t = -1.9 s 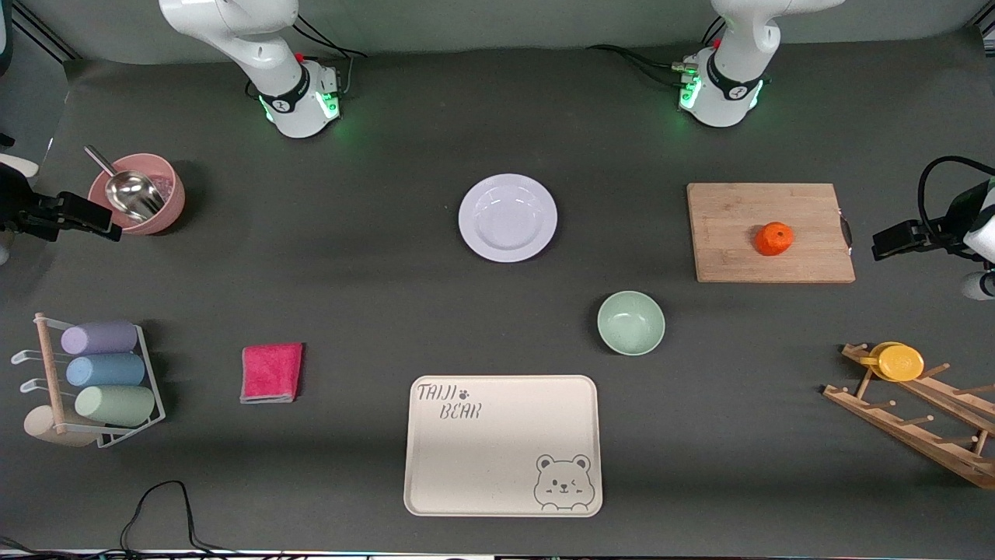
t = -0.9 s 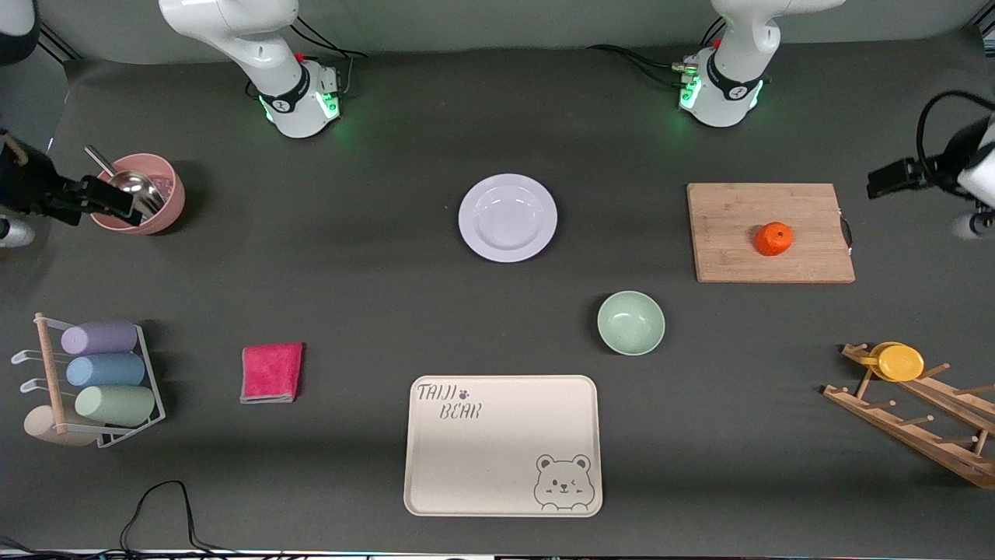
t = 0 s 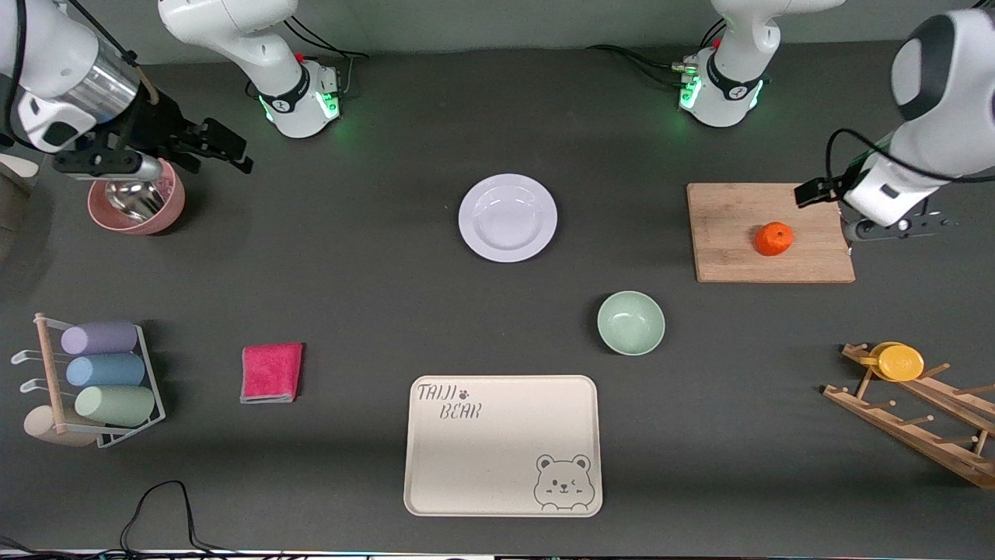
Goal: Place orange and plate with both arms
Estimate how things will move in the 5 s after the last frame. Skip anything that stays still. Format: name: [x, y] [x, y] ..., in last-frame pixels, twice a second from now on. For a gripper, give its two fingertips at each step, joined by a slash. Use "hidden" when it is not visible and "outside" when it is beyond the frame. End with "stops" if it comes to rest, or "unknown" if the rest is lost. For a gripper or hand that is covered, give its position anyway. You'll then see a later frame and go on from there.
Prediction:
orange: [774, 238] [774, 238] [773, 239] [773, 240] [774, 240] [793, 231] [862, 189] [767, 193] [656, 202] [562, 217] hidden
robot's left gripper: [801, 203]/[855, 197] [759, 224]/[804, 219] [754, 238]/[795, 234] [755, 236]/[795, 232] [759, 238]/[788, 235] [771, 232]/[801, 229] [838, 187]/[877, 182] [830, 169]/[873, 162] [645, 191]/[682, 180] [534, 220]/[565, 207] [500, 226]/[527, 214]
robot's right gripper: [203, 169]/[251, 169] [291, 191]/[323, 183] [352, 208]/[370, 194] [385, 221]/[396, 205] [405, 225]/[413, 206] [415, 225]/[421, 206] [421, 224]/[426, 209] stops

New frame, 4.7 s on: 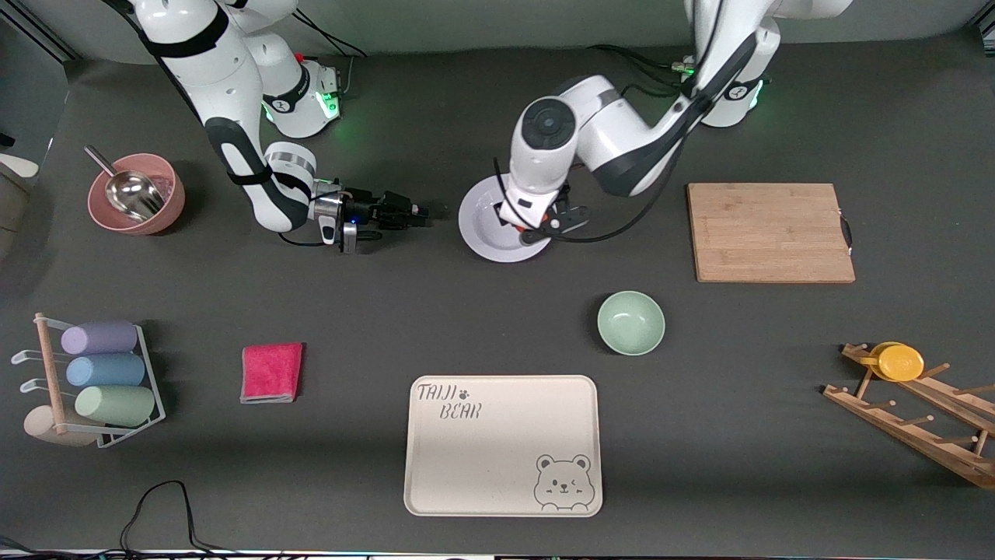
orange: [529, 224] hidden hidden hidden [502, 199] [502, 199] [502, 199] [508, 201] [512, 203] [506, 204] [501, 251]
pale lavender plate: [508, 216] [508, 216] [508, 216] [508, 216] [508, 216] [508, 216] [508, 216] [509, 217] [508, 219] [503, 221] [500, 268]
robot's left gripper: [515, 222]/[544, 210] [502, 229]/[528, 218] [505, 237]/[530, 225] [500, 239]/[534, 222] [528, 261]/[565, 241] [621, 309]/[663, 291] [752, 308]/[803, 296] [860, 274]/[919, 269] [890, 264]/[950, 260] [890, 258]/[951, 253] [870, 211]/[933, 204]
robot's right gripper: [425, 222]/[428, 213] [425, 221]/[428, 213] [425, 221]/[428, 213] [425, 221]/[428, 213] [437, 223]/[441, 215] [457, 223]/[461, 216] [468, 223]/[472, 216] [471, 220]/[472, 220] [469, 227]/[469, 226] [467, 219]/[467, 218] [449, 270]/[449, 269]

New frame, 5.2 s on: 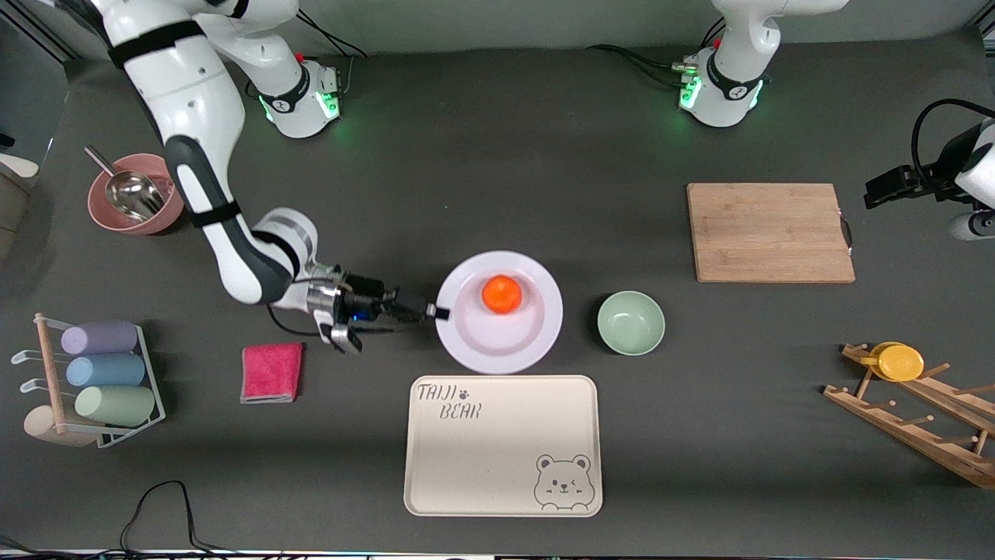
orange: [501, 294] [500, 368] [504, 423] stops
pale lavender plate: [499, 311] [496, 385] [496, 440] [503, 433] stops
robot's right gripper: [450, 317]/[450, 316] [441, 409]/[441, 409] [446, 439]/[447, 439] [456, 432]/[456, 432] [453, 432]/[453, 432] [454, 430]/[456, 430] [442, 433]/[448, 432] [412, 435]/[420, 437] [328, 397]/[346, 397] [178, 303]/[225, 298] [91, 260]/[147, 258]

